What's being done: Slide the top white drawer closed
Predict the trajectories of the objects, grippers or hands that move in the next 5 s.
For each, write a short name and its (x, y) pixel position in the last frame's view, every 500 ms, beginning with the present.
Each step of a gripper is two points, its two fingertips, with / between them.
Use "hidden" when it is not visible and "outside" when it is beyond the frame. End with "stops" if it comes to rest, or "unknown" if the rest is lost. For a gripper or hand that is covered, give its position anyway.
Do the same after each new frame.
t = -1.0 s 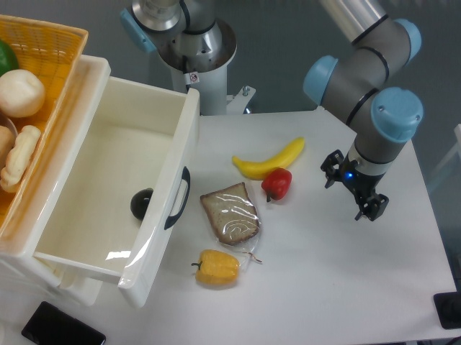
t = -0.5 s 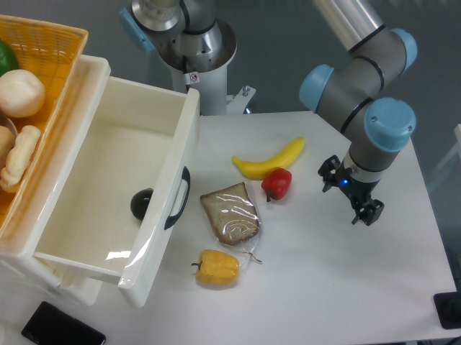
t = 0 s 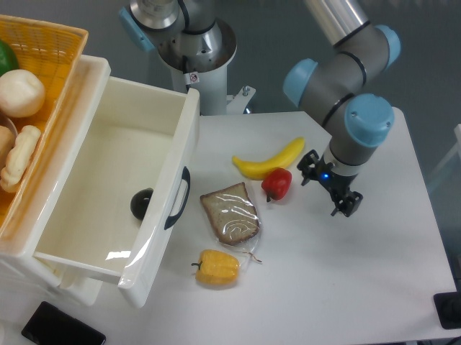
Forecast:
top white drawer: (119, 184) (119, 184) (119, 184) (118, 184) (113, 182) (105, 179) (87, 176) (68, 172) (54, 169) (51, 169) (48, 168)
black round object: (145, 204) (145, 204) (145, 204) (144, 204) (139, 200) (131, 199) (110, 196) (92, 192) hidden hidden hidden
gripper: (333, 211)/(306, 183) (295, 218)/(278, 205) (253, 222)/(253, 222) (193, 202)/(193, 202) (184, 192)/(184, 192) (178, 189)/(178, 188) (155, 187)/(154, 186) (136, 183)/(134, 182) (121, 180)/(120, 179) (120, 181)/(118, 180) (115, 180)/(113, 178)

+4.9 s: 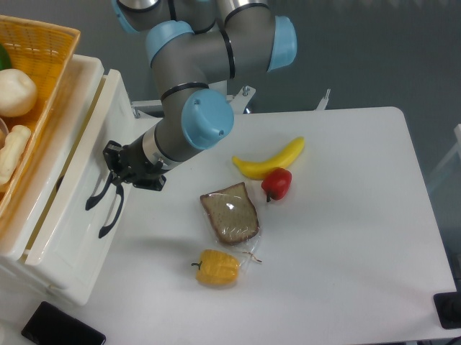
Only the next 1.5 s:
gripper: (116, 180)/(114, 179) (110, 178)/(107, 177) (109, 180)/(103, 176) (207, 210)/(167, 191)

